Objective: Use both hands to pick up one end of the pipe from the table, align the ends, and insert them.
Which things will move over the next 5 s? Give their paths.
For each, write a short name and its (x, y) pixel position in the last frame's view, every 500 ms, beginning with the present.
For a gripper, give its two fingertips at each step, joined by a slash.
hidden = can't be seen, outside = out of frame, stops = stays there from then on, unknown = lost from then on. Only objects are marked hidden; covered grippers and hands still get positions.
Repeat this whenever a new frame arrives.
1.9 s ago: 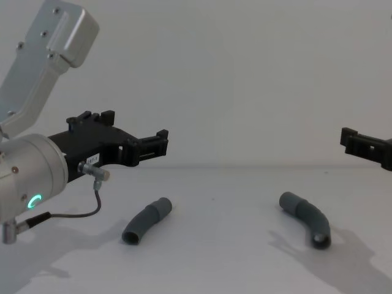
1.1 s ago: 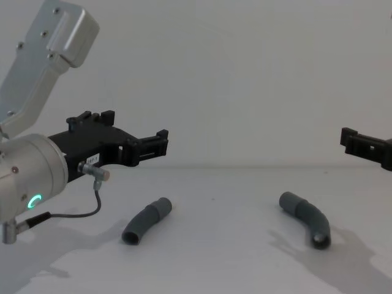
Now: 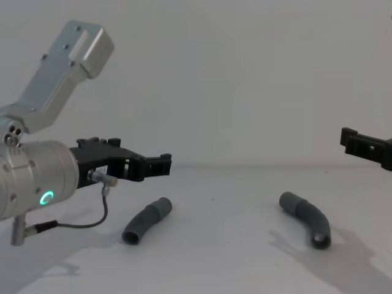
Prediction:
gray corrugated hose with white connector: (147, 220) (147, 220) (147, 220) (147, 220) (147, 220) (147, 220) (147, 220) (143, 218) (140, 216) stops
left gripper: (168, 165)/(116, 148) (170, 174)/(121, 161) (177, 184)/(131, 171) (178, 194)/(135, 180) (175, 205)/(134, 190) (174, 211)/(135, 196) (172, 212)/(137, 199) (166, 210)/(144, 201) (160, 208)/(150, 202) stops
right gripper: (345, 141)/(391, 130) (345, 141)/(391, 130) (345, 141)/(391, 130) (345, 141)/(391, 130) (345, 141)/(391, 130) (345, 141)/(391, 130) (345, 141)/(391, 130) (345, 141)/(391, 130) (338, 137)/(387, 127) (320, 128)/(376, 119) (300, 138)/(353, 131)

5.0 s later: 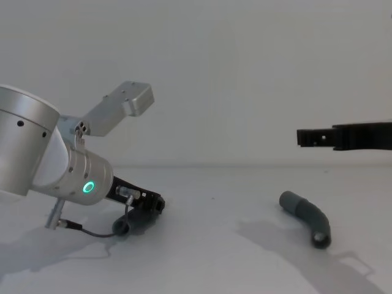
right gripper: (300, 138)/(353, 131) (290, 159)/(340, 150) (291, 177)/(338, 166) (292, 194)/(335, 182) (288, 205)/(330, 192) (286, 210)/(327, 197) (283, 215)/(325, 201) (282, 217)/(321, 203) (287, 216)/(316, 205) (296, 213)/(309, 207) (298, 213)/(308, 207)

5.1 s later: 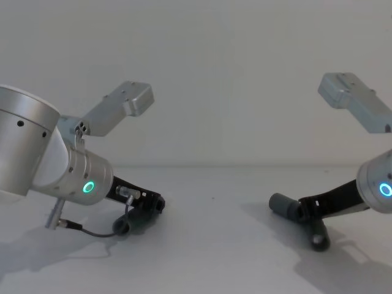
gray corrugated hose with white connector: (140, 216) (154, 199) (174, 175) (183, 163) (184, 160) (186, 158) (189, 158) (194, 161) (197, 162) stops
gray corrugated hose with gray socket: (303, 218) (307, 204) (313, 172) (322, 167) (332, 179) (339, 188) (342, 192) (336, 185) (329, 177) (321, 169) (317, 168)
left gripper: (160, 208)/(150, 202) (175, 191)/(164, 186) (195, 169)/(183, 163) (204, 159)/(192, 151) (205, 156)/(194, 145) (207, 155)/(197, 142) (210, 155)/(202, 141) (215, 159)/(208, 144) (219, 160)/(212, 145) stops
right gripper: (298, 213)/(308, 207) (303, 200)/(313, 195) (311, 172)/(322, 165) (320, 168)/(329, 159) (331, 180)/(336, 167) (337, 188)/(340, 174) (339, 192)/(341, 177) (334, 185)/(335, 171) (327, 177)/(328, 163) (319, 169)/(321, 157) (315, 168)/(317, 155)

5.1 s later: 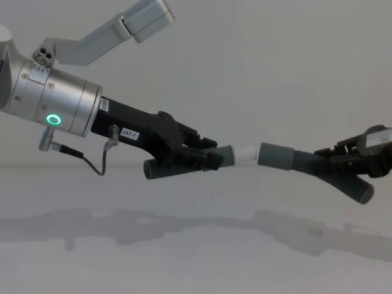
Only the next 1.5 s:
right gripper: (315, 168)/(317, 155) (312, 166)/(314, 153) (308, 164)/(310, 151) (304, 164)/(307, 151)

